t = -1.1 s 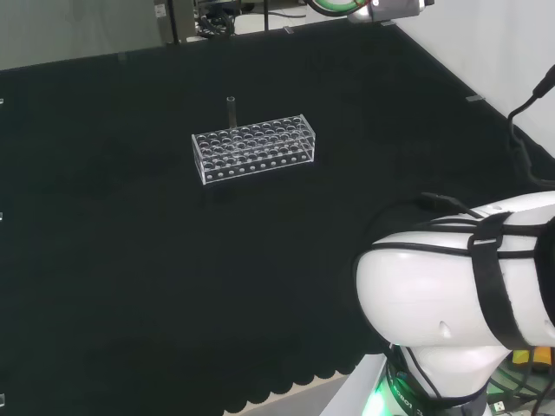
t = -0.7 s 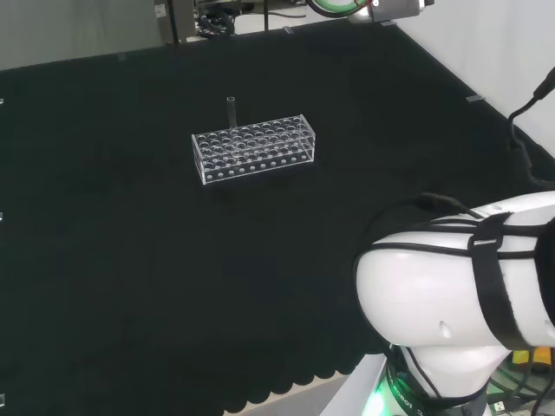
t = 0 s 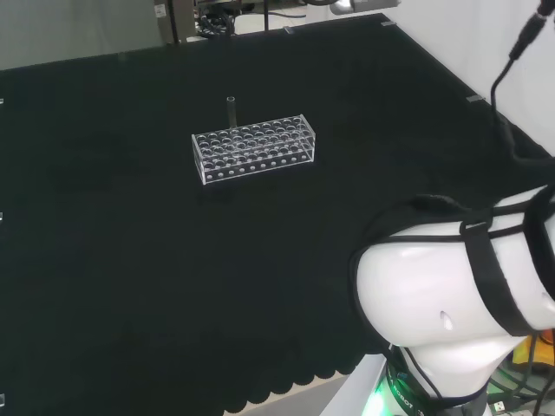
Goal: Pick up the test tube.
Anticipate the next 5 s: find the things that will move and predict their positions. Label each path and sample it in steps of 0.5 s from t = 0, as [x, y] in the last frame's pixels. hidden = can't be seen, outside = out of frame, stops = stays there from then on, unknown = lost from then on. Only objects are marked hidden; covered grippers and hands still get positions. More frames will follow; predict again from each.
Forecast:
robot's hand: outside outside outside outside [240, 4] [231, 28] [229, 59] [228, 74] [236, 93] [240, 108] [231, 109]

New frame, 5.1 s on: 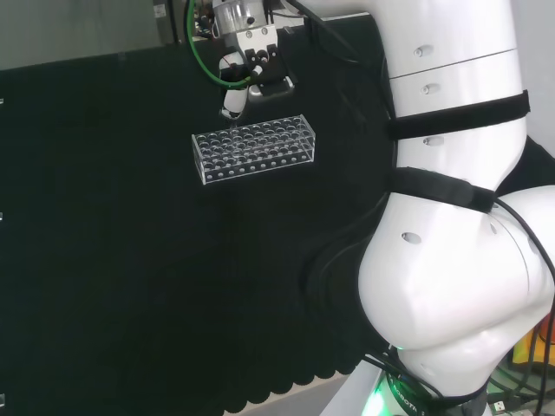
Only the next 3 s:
robot's hand: [230, 109] [228, 108] [230, 106] [230, 107] [221, 112] [227, 101] [224, 99]

